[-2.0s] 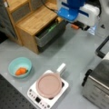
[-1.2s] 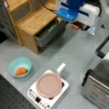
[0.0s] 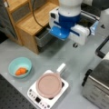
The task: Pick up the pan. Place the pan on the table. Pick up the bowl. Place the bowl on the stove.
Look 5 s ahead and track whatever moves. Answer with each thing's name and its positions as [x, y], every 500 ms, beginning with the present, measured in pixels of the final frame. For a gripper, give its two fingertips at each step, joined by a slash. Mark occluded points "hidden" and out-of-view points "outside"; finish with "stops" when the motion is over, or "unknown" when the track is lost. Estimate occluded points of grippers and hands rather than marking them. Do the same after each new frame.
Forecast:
gripper: [61, 38]/[74, 45] [60, 42]/[73, 50] [60, 49]/[72, 56] [60, 53]/[72, 61] [59, 56]/[71, 63] [57, 60]/[69, 67] [56, 62]/[68, 70] [57, 64]/[68, 71] [56, 65]/[68, 72] stops

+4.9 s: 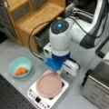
pink pan with white handle: [50, 83] [50, 83] [50, 83] [50, 83] [50, 79] [51, 77] [53, 75] [56, 70] [61, 64] [65, 60] [66, 59]
gripper: [56, 65]/[67, 72] [59, 67]/[64, 70] [60, 68]/[63, 69] [60, 67]/[63, 69] [61, 63]/[64, 65] [62, 60]/[65, 62] [63, 59]/[66, 61] [66, 55]/[69, 56] [71, 48]/[74, 50] [74, 46]/[77, 47] [75, 46]/[78, 47]

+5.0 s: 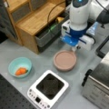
pink pan with white handle: [66, 59] [65, 62] [65, 63] [64, 63] stops
gripper: [75, 46]/[78, 47] [73, 50]/[76, 51] [72, 51]/[75, 52] [72, 51]/[75, 53] [69, 49]/[78, 55] [68, 49]/[79, 55] [68, 45]/[79, 51] [67, 41]/[79, 47] [64, 38]/[76, 45] [59, 34]/[73, 41] [55, 34]/[69, 41]

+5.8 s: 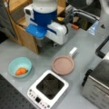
gripper: [40, 37]/[53, 45] [27, 37]/[40, 45] [13, 38]/[26, 45] [8, 43]/[20, 50] [4, 50]/[16, 56] [4, 54]/[15, 60] [5, 56]/[16, 62] [7, 58]/[18, 64] [8, 59]/[19, 65] [8, 60]/[19, 66] [8, 60]/[19, 66]

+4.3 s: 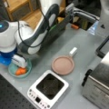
teal bowl with carrot: [20, 68] [20, 68] [20, 68] [20, 68] [21, 67] [21, 67] [23, 68] [24, 68] [26, 68] [25, 64] [30, 70]
gripper: [8, 60]/[19, 66] [8, 60]/[19, 66] [8, 61]/[19, 67] [12, 63]/[16, 65] [13, 64]/[14, 64] [13, 63]/[14, 64] [14, 62]/[15, 62] [16, 63]/[17, 63] [18, 62]/[18, 62] [17, 59]/[18, 59] [22, 64]/[23, 64]

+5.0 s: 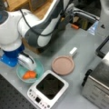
teal bowl with carrot: [30, 70] [35, 77] [42, 83] [45, 85] [47, 86] [49, 87] stops
gripper: [22, 64]/[23, 64] [28, 70]/[28, 71] [34, 76]/[34, 76] [40, 80]/[40, 80] [40, 80]/[41, 80] [41, 80]/[41, 80] [41, 78]/[43, 80] [38, 75]/[47, 82] [36, 74]/[47, 83] [36, 74]/[47, 82] [35, 73]/[46, 82]

